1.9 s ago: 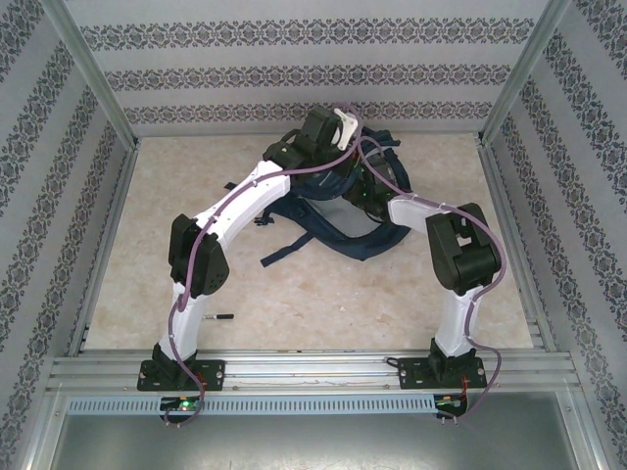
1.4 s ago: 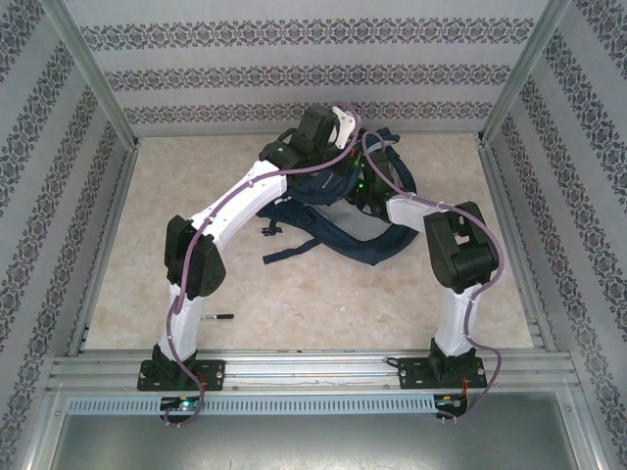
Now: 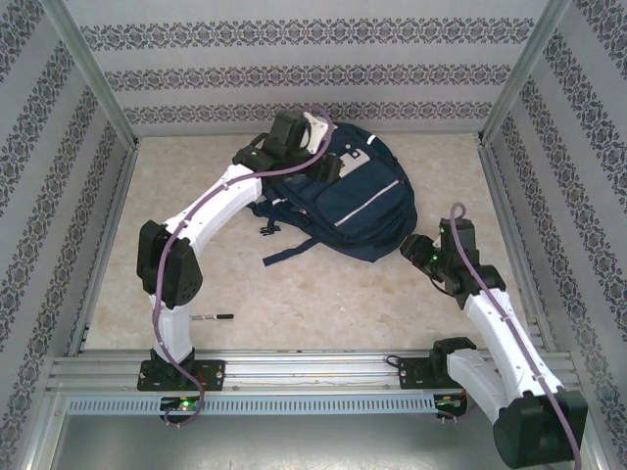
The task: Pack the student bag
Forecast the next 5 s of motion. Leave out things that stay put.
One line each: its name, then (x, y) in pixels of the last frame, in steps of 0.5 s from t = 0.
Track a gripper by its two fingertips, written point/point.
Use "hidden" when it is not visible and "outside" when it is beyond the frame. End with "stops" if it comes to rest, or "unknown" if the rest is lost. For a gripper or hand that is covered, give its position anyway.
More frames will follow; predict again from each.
navy blue backpack: (340, 192) (339, 192) (334, 186) (329, 177) (329, 177) (329, 179) (327, 194) (328, 208) stops
robot's left gripper: (317, 157)/(337, 165) (287, 192)/(303, 200) (284, 222)/(292, 226) (292, 210)/(300, 221) (305, 206)/(306, 220) (307, 216)/(307, 219) (317, 241)/(317, 241) (297, 211)/(299, 226) (291, 231)/(291, 247) (297, 228)/(295, 246) (296, 236)/(293, 254)
robot's right gripper: (405, 246)/(417, 255) (363, 227)/(380, 230) (357, 216)/(368, 220) (362, 193)/(372, 198) (372, 201)/(385, 206) (365, 211)/(378, 216) (347, 227)/(360, 232) (314, 247)/(328, 249) (314, 260)/(318, 261) (319, 257)/(319, 257) (314, 260)/(323, 262)

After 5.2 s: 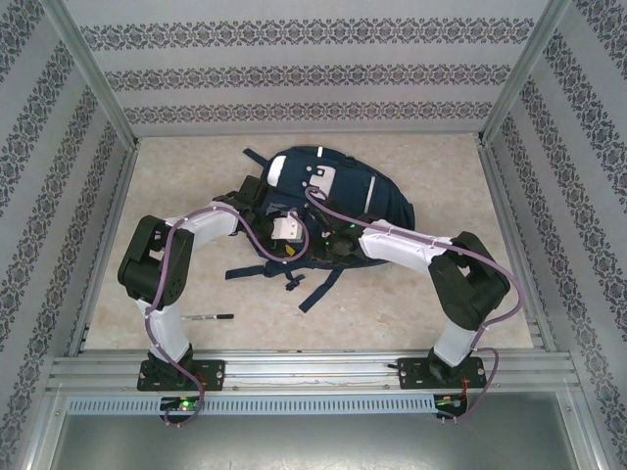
navy blue backpack: (328, 208) (328, 208) (328, 208) (321, 207) (312, 207) (309, 212) (309, 212) (304, 215) (299, 220) stops
robot's left gripper: (296, 237)/(293, 252) (294, 243)/(294, 243) (294, 241)/(294, 241) (276, 205)/(277, 211) (252, 211)/(264, 205) (263, 237)/(273, 228) (270, 229)/(270, 229) (263, 217)/(263, 217) (242, 224)/(259, 215) (235, 259)/(254, 247) (249, 258)/(249, 258)
robot's right gripper: (313, 255)/(322, 257) (316, 252)/(320, 252) (334, 252)/(334, 252) (351, 253)/(351, 253) (288, 253)/(288, 253) (273, 257)/(273, 257) (291, 261)/(291, 261) (332, 258)/(332, 258) (296, 270)/(296, 270) (270, 265)/(270, 265) (270, 272)/(270, 272)

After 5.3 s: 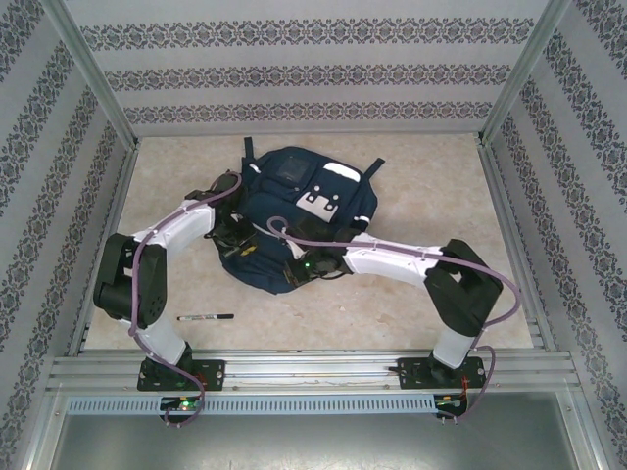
navy blue backpack: (295, 217) (303, 215) (309, 212) (312, 210) (313, 210) (310, 209) (302, 207) (298, 207) (311, 208) (318, 209) (318, 210)
robot's left gripper: (250, 250)/(250, 250) (259, 237)/(259, 237) (265, 234)/(267, 233) (282, 232)/(295, 232) (306, 267)/(322, 265) (315, 271)/(333, 268) (303, 259)/(318, 254) (297, 250)/(297, 250) (275, 245)/(275, 245) (307, 253)/(322, 255) (317, 259)/(331, 258)
robot's right gripper: (292, 276)/(292, 276) (347, 245)/(347, 245) (363, 233)/(367, 233) (346, 239)/(359, 238) (322, 240)/(336, 245) (320, 242)/(320, 242) (303, 236)/(303, 236) (301, 232)/(301, 232) (340, 234)/(340, 234) stops

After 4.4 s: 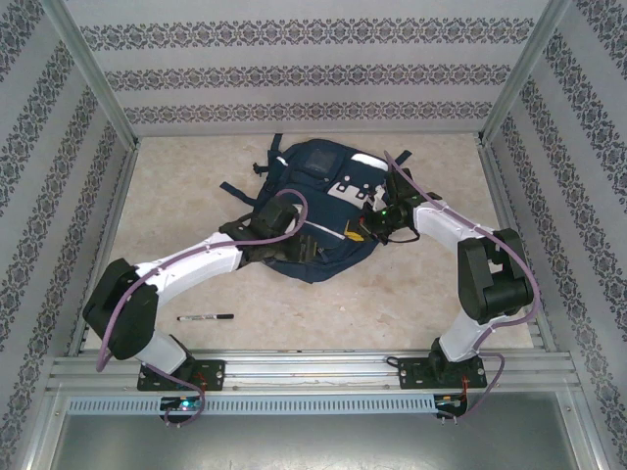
navy blue backpack: (318, 209) (318, 210) (319, 211) (323, 213) (326, 214) (326, 214) (328, 215) (333, 218) (335, 212) (339, 210) (348, 214)
robot's left gripper: (296, 249)/(311, 250) (317, 264)/(332, 263) (320, 258)/(320, 258) (288, 242)/(288, 242) (311, 258)/(326, 262) (328, 261)/(328, 261) (315, 253)/(315, 253) (337, 258)/(337, 258) (316, 244)/(316, 244) (342, 250)/(342, 250) (321, 247)/(321, 247)
robot's right gripper: (346, 234)/(346, 234) (342, 234)/(342, 234) (341, 234)/(341, 234) (353, 238)/(353, 238) (351, 238)/(351, 238) (351, 238)/(351, 238) (359, 234)/(359, 234) (347, 235)/(358, 251) (367, 229)/(367, 229) (357, 228)/(374, 245) (374, 237)/(375, 237)

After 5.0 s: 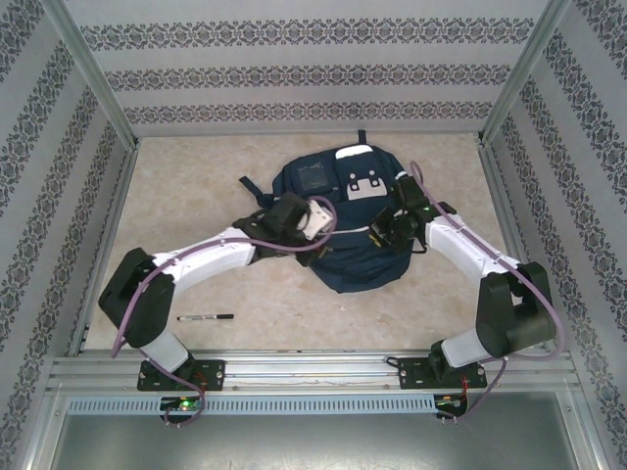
white marker pen with black cap: (206, 317) (206, 317) (206, 317) (206, 317) (206, 317) (206, 317) (206, 317) (206, 317) (206, 317) (206, 317) (240, 304)
robot's left gripper: (322, 248)/(322, 248) (295, 237)/(297, 239) (314, 240)/(316, 253) (318, 243)/(319, 250) (321, 247)/(321, 254) (321, 250)/(321, 250) (304, 237)/(304, 238) (242, 194)/(275, 206) (165, 259)/(201, 243) (155, 277)/(188, 256) (173, 270)/(204, 250)
robot's right gripper: (374, 237)/(374, 238) (378, 234)/(379, 234) (373, 230)/(373, 231) (372, 231)/(372, 231) (372, 231)/(372, 231) (376, 230)/(376, 230) (378, 229)/(381, 231) (358, 222)/(386, 219) (257, 303)/(266, 270) (205, 327)/(206, 306) (235, 315)/(235, 313)

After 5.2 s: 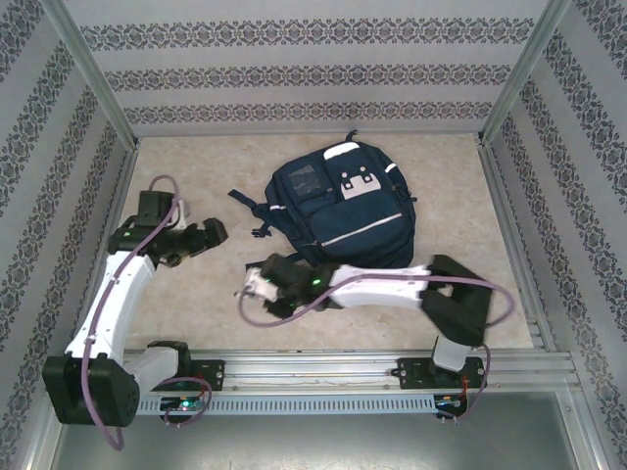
navy blue backpack: (345, 212) (345, 212) (345, 212) (348, 211) (357, 222) (358, 224) (358, 224) (341, 213) (324, 203) (311, 201) (301, 200)
white marker pen with black cap: (263, 296) (380, 249) (423, 250) (403, 242) (384, 237) hidden hidden hidden hidden hidden hidden
robot's left gripper: (192, 251)/(223, 236) (302, 225)/(318, 254) (352, 228)/(359, 252) (363, 220)/(363, 220) (373, 213)/(373, 213) (363, 209)/(368, 213) (340, 204)/(351, 218) (330, 218)/(342, 229) (298, 257)/(310, 267) (293, 220)/(293, 241) (283, 218)/(277, 234)
robot's right gripper: (268, 301)/(268, 300) (380, 251)/(380, 251) (422, 253)/(422, 253) (401, 249)/(401, 249) (379, 235)/(379, 237) (377, 217)/(380, 234) (402, 259)/(413, 273) (390, 242)/(395, 246) (363, 214)/(365, 216) (340, 219)/(346, 221) (349, 221)/(353, 223)

